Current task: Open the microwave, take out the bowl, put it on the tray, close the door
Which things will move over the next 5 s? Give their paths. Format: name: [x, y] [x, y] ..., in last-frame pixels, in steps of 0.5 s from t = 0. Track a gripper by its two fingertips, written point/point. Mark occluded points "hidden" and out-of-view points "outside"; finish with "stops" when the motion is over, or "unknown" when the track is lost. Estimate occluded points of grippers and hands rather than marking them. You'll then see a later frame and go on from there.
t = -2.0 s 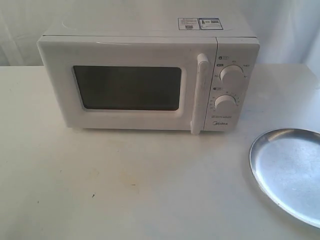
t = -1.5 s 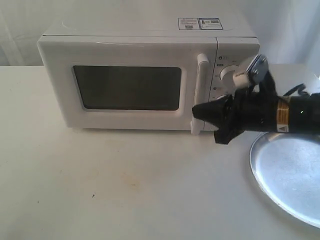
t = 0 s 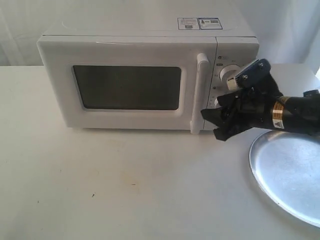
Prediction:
white microwave door: [128, 83] [128, 83] [128, 83] [128, 83] [127, 94] [122, 104] [113, 114] [105, 122] [91, 126] [34, 142] [27, 140]
black robot gripper: [202, 113]/[218, 100] [196, 108]/[213, 97] [190, 103]/[208, 95] [188, 101]/[206, 94] [174, 123]/[182, 115] [169, 138]/[172, 130] [167, 126]/[169, 118] [164, 90]/[164, 83] [158, 126]/[157, 120] [116, 123]/[117, 117] [123, 95]/[130, 86]

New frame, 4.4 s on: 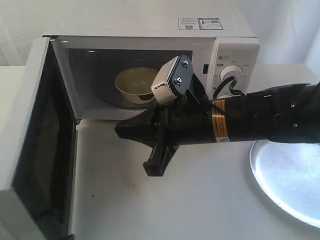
white microwave door: [37, 143] [27, 140] [27, 140] [27, 140] [27, 140] [27, 140] [27, 140] [27, 140] [27, 140] [27, 140] [64, 137]
cream bowl: [139, 85] [139, 85] [137, 83] [142, 78] [193, 113] [244, 144] [275, 148] [282, 149] [282, 149] hidden hidden
black robot gripper: [115, 131]/[115, 127] [120, 96]/[126, 87] [136, 92]/[146, 82] [150, 86]/[161, 77] [187, 115]/[196, 107] [225, 143]/[233, 136] [254, 147]/[261, 141] [150, 122]/[159, 114] [24, 85]/[40, 73] outside [18, 100]/[31, 90]

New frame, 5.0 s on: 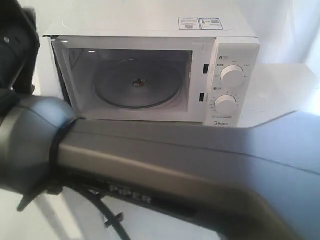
white microwave door: [64, 137] [117, 113] [125, 92] [128, 83] stops
black robot gripper: [18, 100]/[31, 90] [40, 95]/[56, 85] [93, 91]/[106, 84] [67, 127]/[82, 118] [131, 115]/[146, 105] outside outside outside outside outside outside

